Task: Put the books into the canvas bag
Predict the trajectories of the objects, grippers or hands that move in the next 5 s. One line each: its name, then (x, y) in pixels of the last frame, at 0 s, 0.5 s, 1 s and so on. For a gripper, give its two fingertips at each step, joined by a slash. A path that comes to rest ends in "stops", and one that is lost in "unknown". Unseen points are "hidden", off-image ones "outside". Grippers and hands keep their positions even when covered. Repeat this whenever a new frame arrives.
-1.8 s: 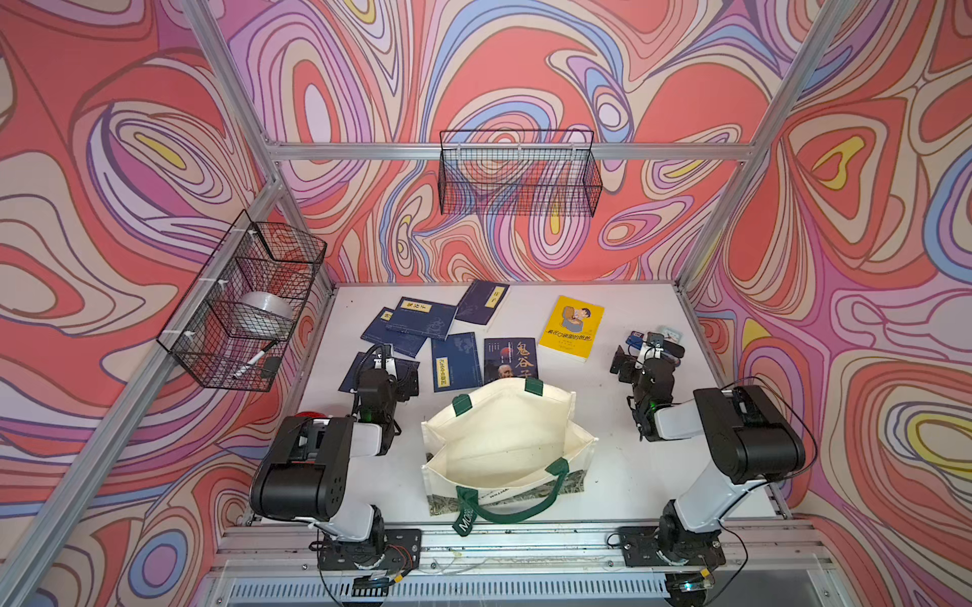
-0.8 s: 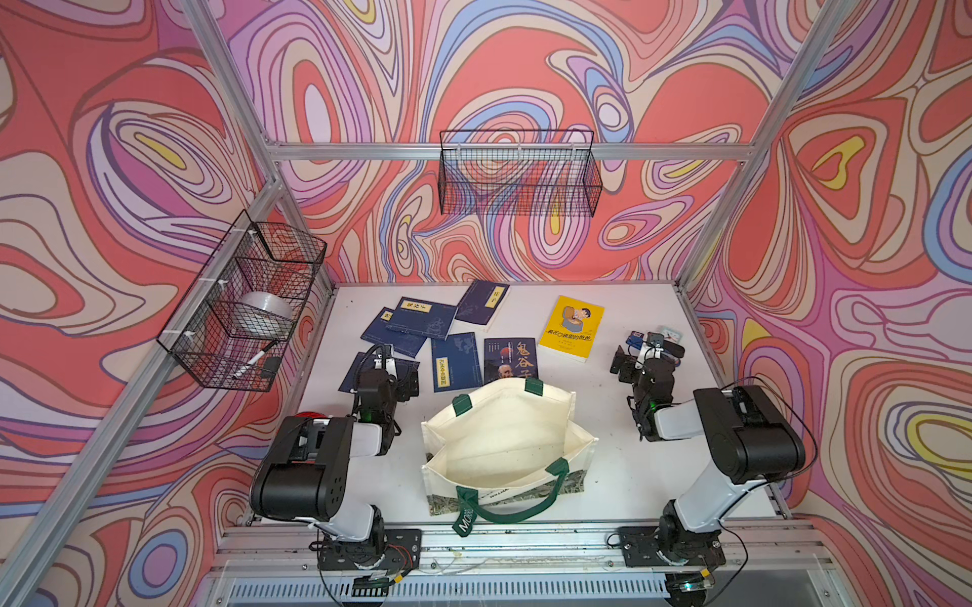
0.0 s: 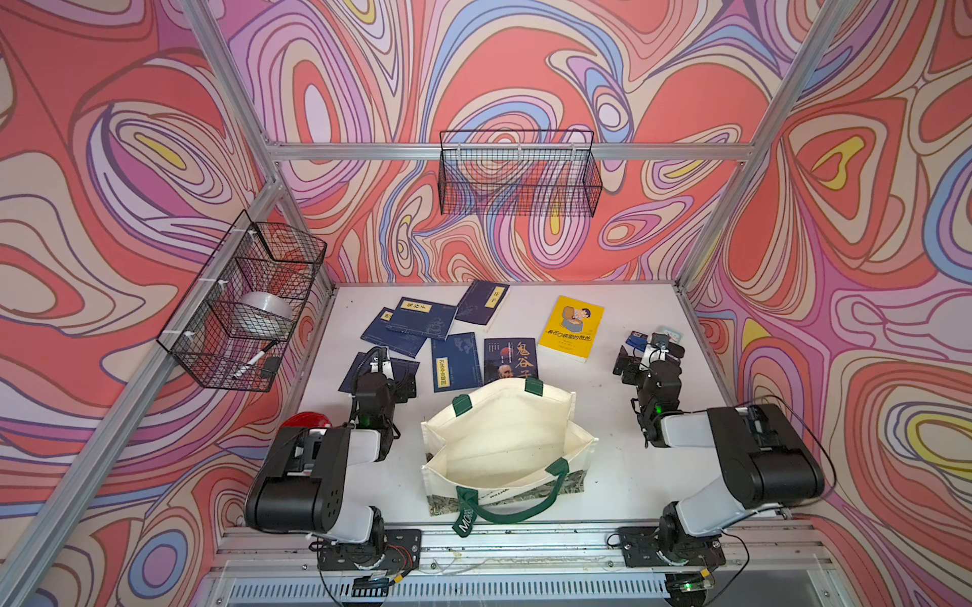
cream canvas bag with green handles: (506, 449) (506, 449) (506, 449) (506, 449) (507, 449) (508, 404) (555, 391) (585, 393) (598, 396) (609, 397) (613, 396)
robot's left gripper: (371, 369)/(407, 367) (358, 325)/(398, 322) (398, 354)/(432, 363) (401, 358)/(434, 365) (397, 357)/(431, 365) (387, 331)/(422, 333) (434, 366)/(458, 365) (506, 387)/(526, 387) (528, 357)/(547, 358) (556, 351)/(575, 351) (539, 353)/(561, 354)
robot's right gripper: (623, 348)/(659, 354) (588, 289)/(617, 283) (473, 380)/(487, 346) (485, 405)/(496, 370) (486, 399)/(488, 389) (509, 350)/(510, 349) (600, 318)/(601, 318) (586, 347)/(586, 347) (619, 358)/(620, 359) (634, 356)/(635, 357) (627, 326)/(646, 336)

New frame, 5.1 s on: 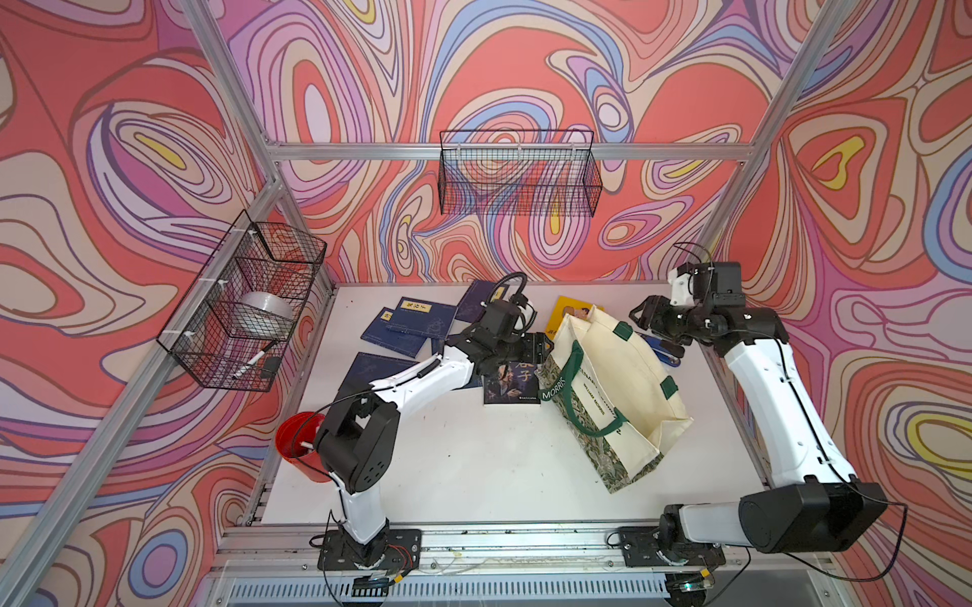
dark book with portrait cover: (512, 370) (512, 370) (512, 370) (507, 372) (501, 376) (494, 382) (487, 389) (484, 382) (484, 379) (491, 320) (502, 300)
navy blue book with yellow label: (456, 361) (456, 361) (456, 361) (453, 362) (448, 364) (442, 366) (435, 368) stops
robot's left gripper: (530, 344)/(553, 346) (491, 338)/(508, 338) (485, 377)/(499, 376) (483, 389)/(497, 385) (470, 412)/(484, 406) (451, 417)/(465, 405) (461, 409)/(469, 397) (471, 395)/(474, 392) (465, 395)/(468, 393) (468, 341)/(471, 341) (478, 309)/(478, 309)
robot's right gripper: (631, 314)/(650, 324) (528, 310)/(549, 309) (519, 375)/(537, 376) (517, 383)/(537, 385) (506, 400)/(523, 400) (497, 411)/(515, 411) (499, 408)/(514, 409) (495, 402)/(509, 405) (494, 378)/(513, 381) (508, 331)/(530, 332) (528, 301)/(540, 301)

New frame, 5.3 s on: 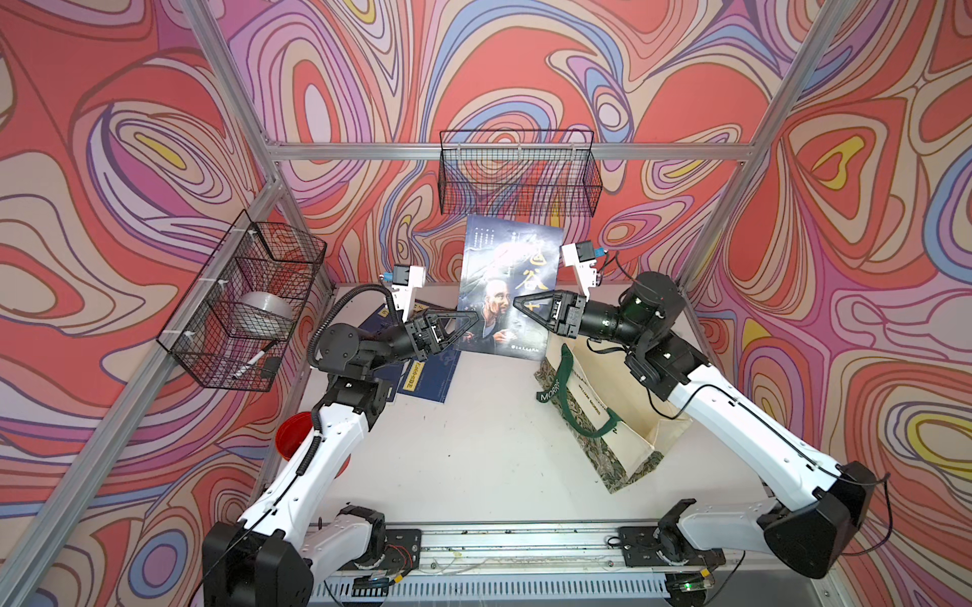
cream canvas bag with green handles: (612, 396) (612, 396) (612, 396) (612, 396) (565, 379) (532, 374) (519, 372) stops
dark book with portrait cover: (509, 288) (538, 299) (626, 319) (612, 366) (566, 355) (531, 361) (518, 366) stops
robot's left gripper: (477, 316)/(477, 317) (479, 319)/(493, 329) (529, 348)/(553, 353) (568, 355)/(592, 357) (535, 340)/(536, 340) (499, 326)/(500, 326) (486, 324)/(494, 326) (465, 321)/(481, 327) (443, 362)/(459, 366) (507, 418)/(519, 429) (532, 428)/(544, 440)
robot's right gripper: (514, 301)/(514, 301) (545, 292)/(549, 292) (629, 329)/(636, 328) (614, 368)/(619, 366) (575, 363)/(580, 362) (518, 364)/(523, 363) (502, 360)/(519, 358) (511, 327)/(529, 324) (593, 303)/(612, 307) (573, 330)/(586, 332) (586, 360)/(589, 361)

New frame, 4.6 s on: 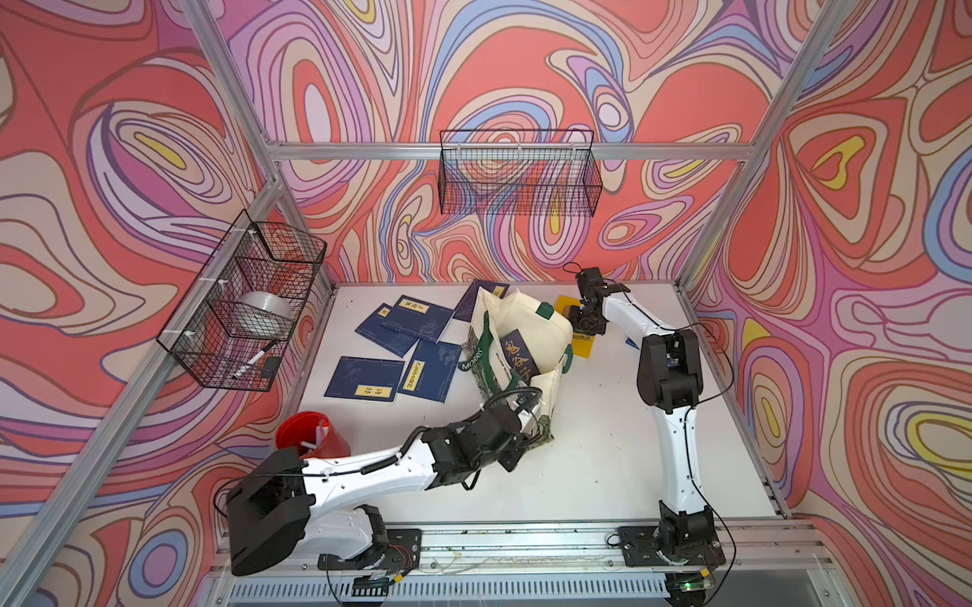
cream canvas bag with green handles: (519, 367) (519, 367) (519, 367) (519, 367) (519, 367) (519, 368) (519, 369) (519, 369) (512, 370) (495, 373) (489, 373)
yellow book: (571, 326) (572, 326) (571, 326) (570, 324) (569, 323) (569, 323) (569, 323) (569, 324) (563, 344) (553, 385) (551, 392)
robot's left gripper: (518, 425)/(529, 436) (532, 424)/(544, 437) (512, 412)/(526, 424) (505, 406)/(520, 418) (506, 408)/(521, 420) (509, 401)/(524, 414) (497, 375)/(513, 385) (496, 376)/(513, 386) (498, 387)/(513, 397) (557, 446)/(567, 464) (579, 457)/(587, 474)
robot's right gripper: (575, 331)/(582, 332) (588, 373)/(590, 374) (587, 353)/(601, 361) (585, 344)/(586, 344) (590, 362)/(591, 362) (585, 303)/(599, 312) (572, 287)/(584, 297) (570, 291)/(583, 298) (570, 333)/(581, 336) (585, 392)/(599, 396) (574, 341)/(587, 345)

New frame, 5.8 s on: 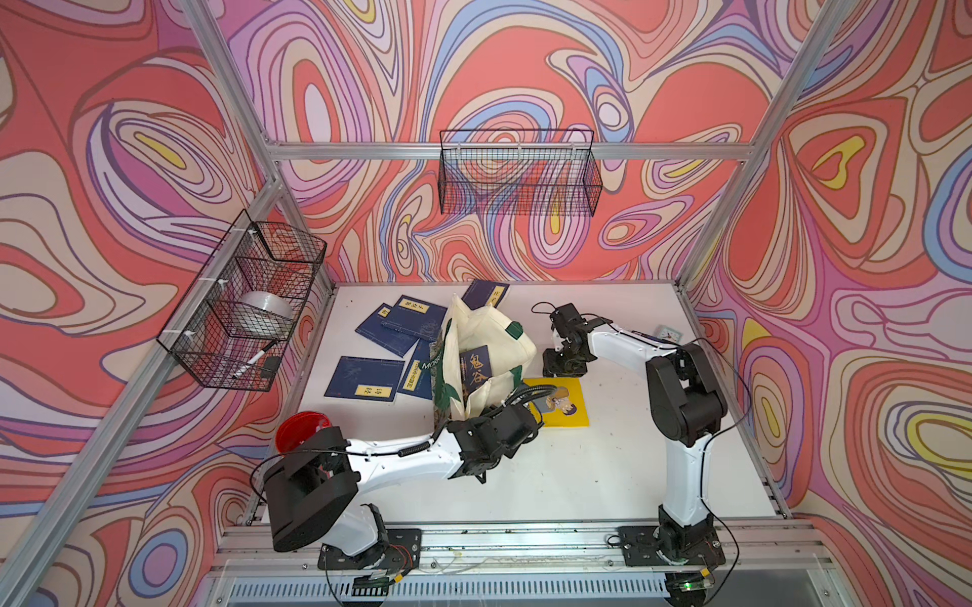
yellow book: (550, 402) (548, 403) (546, 403) (555, 430) (557, 434) (556, 436) (555, 434) (560, 437) (569, 441) (580, 440) (578, 439)
robot's left gripper: (500, 412)/(515, 422) (487, 402)/(505, 412) (492, 401)/(509, 413) (488, 408)/(504, 422) (535, 418)/(550, 437) (577, 414)/(594, 431) (562, 396)/(579, 409) (550, 405)/(568, 416) (545, 428)/(565, 434) (538, 438)/(560, 438) (547, 441)/(565, 433)
robot's right gripper: (544, 374)/(562, 375) (550, 372)/(569, 376) (519, 369)/(530, 371) (527, 403)/(537, 404) (566, 421)/(583, 430) (584, 455)/(603, 471) (587, 445)/(599, 458) (576, 447)/(587, 459) (589, 413)/(602, 424) (596, 435)/(612, 447) (595, 439)/(604, 447)

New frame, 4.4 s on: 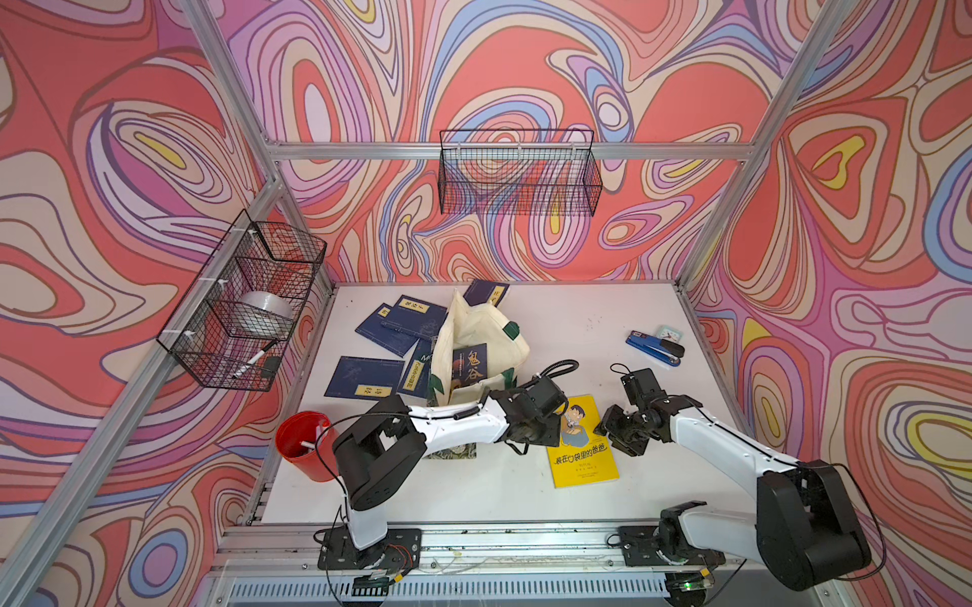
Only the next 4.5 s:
yellow book: (580, 440) (579, 440) (577, 433) (574, 424) (579, 402) (557, 342) (546, 332) (531, 319) (520, 314) (502, 328)
robot's left gripper: (537, 433)/(558, 435) (546, 444)/(565, 437) (547, 435)/(560, 428) (569, 438)/(578, 433) (575, 417)/(579, 417) (536, 360)/(539, 363) (533, 350)/(534, 352) (505, 334)/(519, 340) (430, 332)/(462, 337) (434, 348)/(441, 349)
robot's right gripper: (596, 432)/(612, 444) (595, 440)/(605, 447) (593, 436)/(603, 444) (584, 428)/(596, 439) (603, 377)/(619, 388) (614, 330)/(626, 326) (556, 333)/(558, 328) (539, 313)/(541, 313) (514, 313)/(519, 315) (495, 321)/(500, 323)

